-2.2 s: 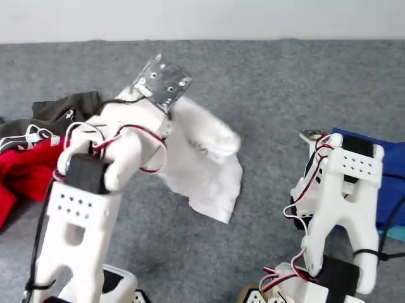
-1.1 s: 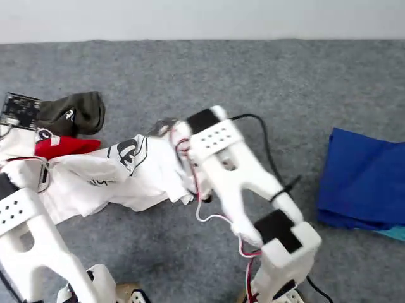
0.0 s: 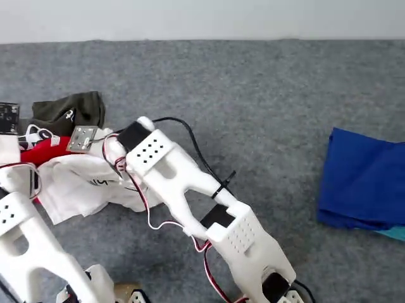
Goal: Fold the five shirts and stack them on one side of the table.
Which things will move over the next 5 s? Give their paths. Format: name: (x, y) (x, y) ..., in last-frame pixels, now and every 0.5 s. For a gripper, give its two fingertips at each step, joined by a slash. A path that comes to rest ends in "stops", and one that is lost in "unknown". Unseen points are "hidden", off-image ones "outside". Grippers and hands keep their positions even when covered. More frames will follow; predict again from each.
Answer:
white printed T-shirt: (120, 178) (120, 178) (120, 178) (120, 178) (123, 176) (175, 177) (188, 177) stops
left gripper: (27, 177)/(42, 172) (27, 177)/(42, 172) (27, 179)/(42, 174) (27, 179)/(42, 174) (30, 173)/(46, 170) (74, 169)/(91, 171) (119, 182)/(134, 191) (134, 187)/(144, 195) (120, 177)/(129, 183) (117, 176)/(134, 188) (130, 189)/(146, 205)
right gripper: (130, 189)/(144, 174) (134, 206)/(151, 193) (142, 211)/(148, 207) (149, 203)/(154, 199) (189, 170)/(194, 167) (269, 149)/(274, 146) (288, 144)/(293, 140) stops

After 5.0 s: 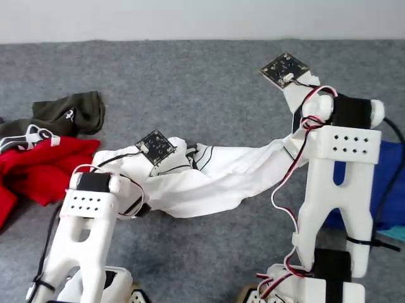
white printed T-shirt: (189, 177) (189, 177) (189, 177) (189, 177) (189, 176) (187, 165) (190, 131) (202, 119) (216, 156) (190, 178) (182, 191)
left gripper: (130, 189)/(146, 205) (131, 188)/(147, 202) (132, 190)/(147, 206) (135, 193)/(143, 202) (132, 180)/(136, 184) (101, 135)/(106, 139) (55, 76)/(61, 80) (12, 56)/(20, 58) (16, 87)/(25, 88) (67, 101)/(73, 104) (97, 118)/(102, 121)
right gripper: (289, 143)/(294, 140) (283, 143)/(289, 140) (283, 143)/(289, 140) (283, 143)/(289, 140) (283, 143)/(289, 140) (289, 125)/(295, 122) (330, 70)/(339, 63) (382, 46)/(392, 32) (396, 81)/(399, 77) (348, 62)/(366, 68) (305, 65)/(328, 72)

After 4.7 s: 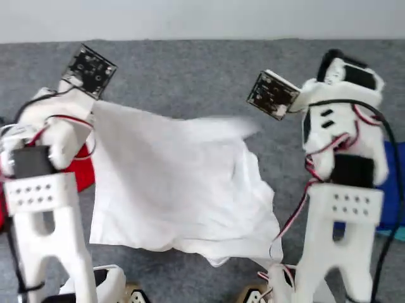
white printed T-shirt: (179, 187) (184, 194) (187, 195) (187, 195) (187, 195) (187, 195) (187, 195) (187, 184) (191, 160) (193, 146) (195, 155)
left gripper: (87, 107)/(92, 111) (103, 124)/(108, 128) (88, 162)/(93, 164) (88, 163)/(93, 165) (88, 163)/(93, 165) (88, 163)/(93, 165) (88, 163)/(93, 165) (84, 149)/(89, 151) (88, 101)/(93, 104) (92, 67)/(97, 69) (99, 81)/(104, 84)
right gripper: (329, 54)/(353, 64) (289, 73)/(311, 77) (222, 121)/(240, 115) (205, 125)/(223, 118) (204, 129)/(221, 122) (206, 125)/(221, 119) (207, 126)/(212, 124) (218, 98)/(223, 97) (258, 64)/(263, 62) (268, 56)/(273, 54) (261, 77)/(266, 75)

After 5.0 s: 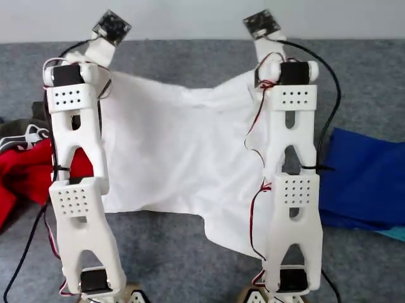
white printed T-shirt: (195, 155) (197, 164) (199, 173) (201, 183) (202, 186) (202, 187) (203, 186) (204, 183) (205, 180) stops
left gripper: (99, 81)/(104, 84) (103, 110)/(108, 112) (100, 139)/(105, 142) (97, 168)/(102, 171) (93, 183)/(98, 187) (84, 186)/(95, 194) (79, 179)/(93, 189) (90, 163)/(101, 170) (102, 146)/(109, 151) (105, 139)/(110, 144) (101, 140)/(106, 144)
right gripper: (261, 77)/(266, 75) (258, 96)/(263, 93) (263, 149)/(268, 146) (267, 201)/(272, 198) (274, 222)/(279, 218) (277, 215)/(287, 209) (276, 197)/(290, 190) (273, 178)/(285, 172) (270, 158)/(279, 154) (269, 150)/(277, 147) (269, 151)/(277, 147)

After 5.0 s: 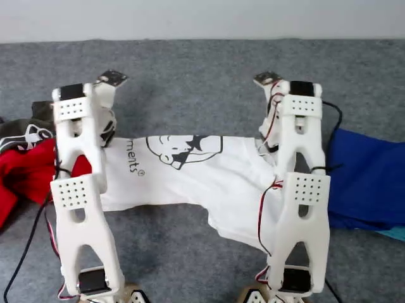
left gripper: (101, 140)/(106, 144) (87, 125)/(100, 131) (116, 184)/(126, 191) (119, 180)/(130, 186) (122, 176)/(133, 182) (123, 174)/(134, 180) (114, 177)/(124, 182) (110, 170)/(121, 174) (140, 166)/(152, 172) (191, 186)/(199, 198) (226, 218)/(232, 236)
right gripper: (269, 151)/(277, 147) (251, 132)/(265, 128) (242, 187)/(251, 183) (248, 173)/(259, 169) (254, 159)/(267, 154) (255, 149)/(269, 144) (238, 151)/(251, 146) (246, 134)/(260, 129) (268, 119)/(284, 115) (313, 122)/(330, 122) (338, 139)/(353, 142)

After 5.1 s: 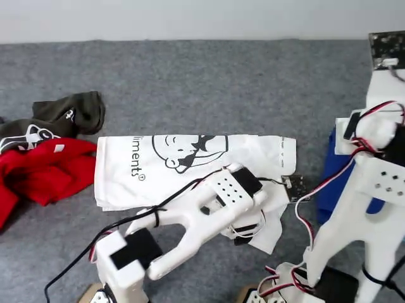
white printed T-shirt: (206, 179) (205, 178) (202, 175) (197, 170) (194, 168) stops
left gripper: (234, 224)/(238, 243) (236, 223)/(240, 234) (240, 210)/(243, 216) (235, 188)/(239, 193) (225, 167)/(228, 171) (220, 145)/(230, 152) (222, 140)/(236, 150) (212, 156)/(224, 167) (206, 155)/(217, 165) (185, 149)/(198, 157) (149, 150)/(163, 157)
right gripper: (342, 143)/(358, 146) (342, 143)/(358, 146) (342, 143)/(358, 146) (342, 143)/(358, 146) (342, 143)/(358, 146) (342, 143)/(358, 146) (342, 143)/(358, 146) (342, 143)/(358, 146) (341, 142)/(356, 146) (327, 145)/(342, 147) (304, 150)/(320, 150)

